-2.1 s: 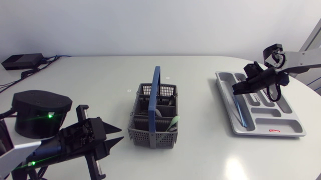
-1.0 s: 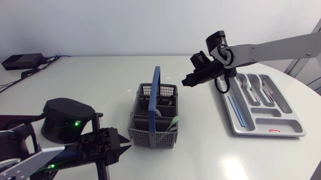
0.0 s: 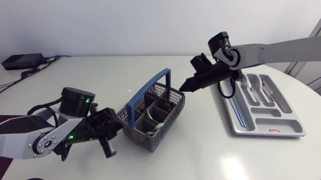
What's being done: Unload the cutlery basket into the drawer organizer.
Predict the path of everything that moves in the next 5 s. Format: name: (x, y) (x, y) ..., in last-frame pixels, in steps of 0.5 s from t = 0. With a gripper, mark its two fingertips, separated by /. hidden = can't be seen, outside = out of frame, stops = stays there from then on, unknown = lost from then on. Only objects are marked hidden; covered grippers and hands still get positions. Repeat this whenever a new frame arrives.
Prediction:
gray cutlery basket with blue handle: (151, 114) (147, 115) (143, 115) stops
white plastic spoon: (151, 118) (143, 117) (135, 116) (134, 116) (134, 116) hidden hidden (135, 115) stops
metal fork: (164, 102) (160, 106) (157, 110) stops
robot's left gripper: (124, 125)/(124, 127) (119, 111)/(120, 113) (111, 101)/(112, 103) (107, 105)/(109, 111) (126, 102)/(129, 107) (131, 104)/(135, 109) (132, 102)/(135, 107) (129, 94)/(133, 107) (129, 94)/(133, 110) (132, 95)/(136, 112) (136, 101)/(139, 118)
robot's right gripper: (179, 92)/(179, 92) (183, 114)/(183, 114) (178, 122)/(178, 122) (184, 118)/(189, 114) (192, 120)/(199, 114) (192, 120)/(199, 114) (192, 120)/(199, 114) (192, 121)/(200, 114) (194, 122)/(202, 114) (195, 121)/(203, 114) (197, 123)/(205, 116)

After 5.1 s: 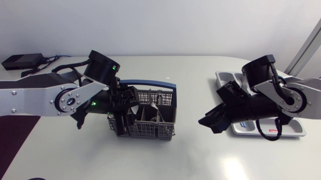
white plastic spoon: (135, 114) (135, 114) (137, 117) (138, 120) (138, 122) (138, 122) (138, 122) (138, 122) hidden hidden hidden
robot's left gripper: (137, 101)/(139, 118) (136, 102)/(138, 114) (137, 108)/(138, 115) (136, 117)/(137, 122) (137, 119)/(138, 122) (137, 120)/(138, 122) (137, 117)/(139, 123) (138, 115)/(141, 123) (140, 114)/(142, 121) (143, 114)/(144, 117) (142, 106)/(142, 107)

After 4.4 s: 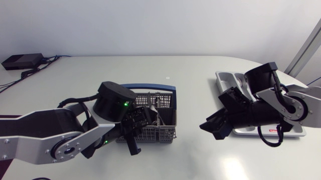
white plastic spoon: hidden hidden (135, 103) (151, 101) (171, 105) (177, 103) (175, 101) (173, 99) (206, 106) (243, 118) (274, 122)
robot's left gripper: (143, 115)/(144, 119) (143, 108)/(143, 109) (133, 94)/(134, 94) (153, 86)/(153, 87) (170, 83)/(171, 83) (173, 81)/(173, 81) (171, 80)/(172, 80) (167, 68)/(178, 73) (142, 47)/(157, 54) (131, 81)/(144, 95) (132, 98)/(144, 114)
robot's right gripper: (199, 128)/(207, 121) (199, 128)/(207, 121) (202, 122)/(210, 114) (200, 118)/(208, 108) (180, 108)/(190, 96) (166, 100)/(176, 89) (169, 95)/(172, 92) (169, 97)/(170, 96) (198, 105)/(199, 104) (239, 119)/(239, 118) (270, 122)/(270, 121)

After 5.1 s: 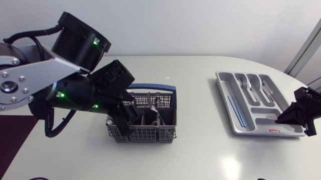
white plastic spoon: (280, 123) (279, 127) stops
small metal spoon: (152, 125) (152, 125) (152, 125) hidden hidden hidden hidden hidden hidden hidden (150, 108)
robot's left gripper: (133, 99)/(144, 116) (140, 104)/(149, 122) (145, 110)/(153, 129) (152, 111)/(158, 122) (151, 112)/(155, 120) (151, 115)/(155, 122) (151, 118)/(155, 125) (153, 119)/(157, 126) (157, 124)/(158, 126) (156, 124)/(156, 124) (153, 104)/(153, 104)
robot's right gripper: (274, 124)/(274, 123) (282, 130)/(281, 128) (277, 131)/(277, 125) (276, 128)/(279, 110) (273, 134)/(277, 114) (272, 135)/(275, 115) (271, 138)/(274, 117) (270, 139)/(272, 119) (269, 141)/(272, 121) (267, 142)/(270, 121) (265, 143)/(267, 122)

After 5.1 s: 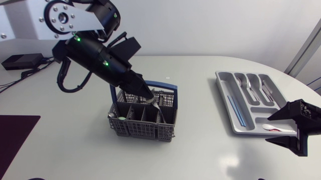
small metal spoon: (150, 102) (143, 93) (161, 118) (168, 124) (175, 131) (182, 137) (221, 125) (246, 120) (262, 119) (278, 119) (278, 123)
robot's left gripper: (152, 98)/(152, 98) (144, 90)/(144, 90) (162, 116)/(162, 116) (175, 138)/(175, 138) (184, 139)/(184, 139) (183, 131)/(185, 135) (172, 83)/(183, 94) (137, 92)/(148, 106) (130, 100)/(141, 114) (132, 98)/(144, 112) (136, 102)/(147, 116)
robot's right gripper: (264, 142)/(266, 120) (254, 138)/(256, 115) (229, 146)/(228, 115) (188, 150)/(188, 121) (179, 142)/(179, 135) (178, 141)/(178, 140) (204, 135)/(205, 135) (259, 120)/(260, 119) (280, 118)/(280, 118) (288, 119)/(289, 118) (284, 128)/(293, 118)

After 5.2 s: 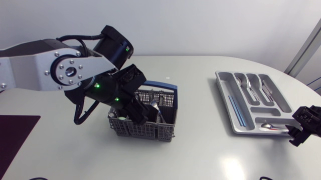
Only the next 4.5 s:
gray cutlery basket with blue handle: (143, 114) (143, 114) (143, 114) (143, 111) (143, 111) (141, 110) (136, 107) stops
metal fork: (157, 109) (157, 109) (157, 109) (158, 108) (158, 108) (156, 107) (151, 107) (149, 105) (150, 87) (162, 90)
robot's left gripper: (137, 102)/(149, 115) (141, 106)/(153, 119) (146, 96)/(159, 107) (145, 93)/(158, 101) (149, 89)/(158, 94) (154, 93)/(156, 94) (154, 94)/(154, 95) (152, 89)/(152, 89) (151, 64)/(151, 64) (163, 58)/(163, 58)
robot's right gripper: (285, 128)/(296, 116) (279, 123)/(294, 111) (271, 117)/(286, 106) (261, 117)/(275, 106) (256, 121)/(270, 110) (255, 121)/(269, 110) (253, 123)/(267, 111) (252, 122)/(266, 109) (236, 116)/(250, 102) (201, 101)/(213, 85)

